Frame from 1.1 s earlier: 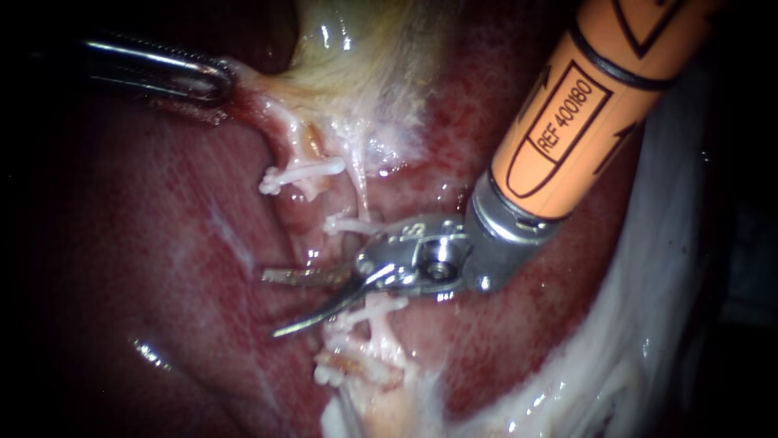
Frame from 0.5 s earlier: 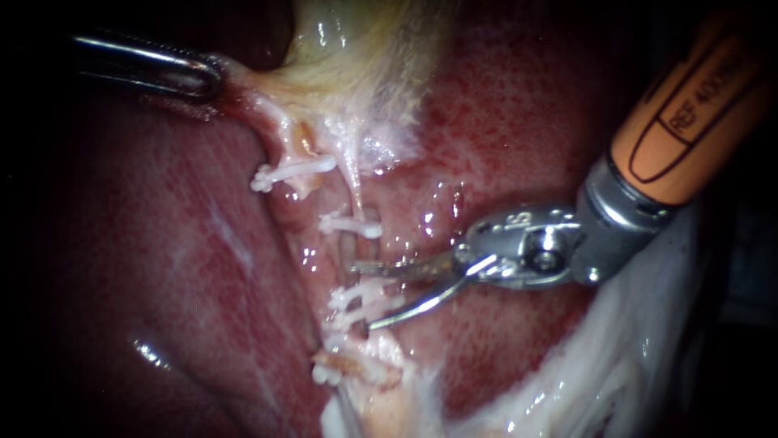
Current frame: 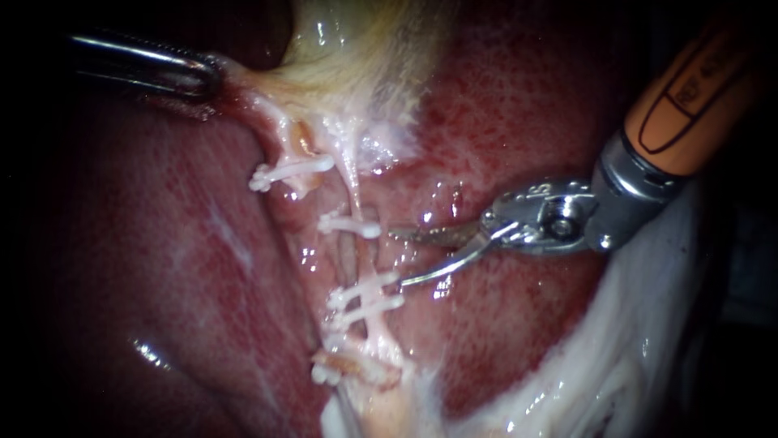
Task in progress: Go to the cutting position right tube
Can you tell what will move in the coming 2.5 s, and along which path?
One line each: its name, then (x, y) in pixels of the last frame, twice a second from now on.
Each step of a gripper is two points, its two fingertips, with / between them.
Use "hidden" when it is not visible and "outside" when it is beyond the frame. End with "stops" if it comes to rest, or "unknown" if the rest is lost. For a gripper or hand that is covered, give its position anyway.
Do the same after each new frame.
thin tube with white clips: (365, 253) (361, 254) (356, 255) (352, 256) (346, 259) (348, 263)
right gripper: (388, 232)/(400, 285) (360, 246)/(376, 293) (332, 260)/(352, 301) (301, 269)/(323, 308) (266, 273)/(287, 313) (256, 279)/(278, 319)

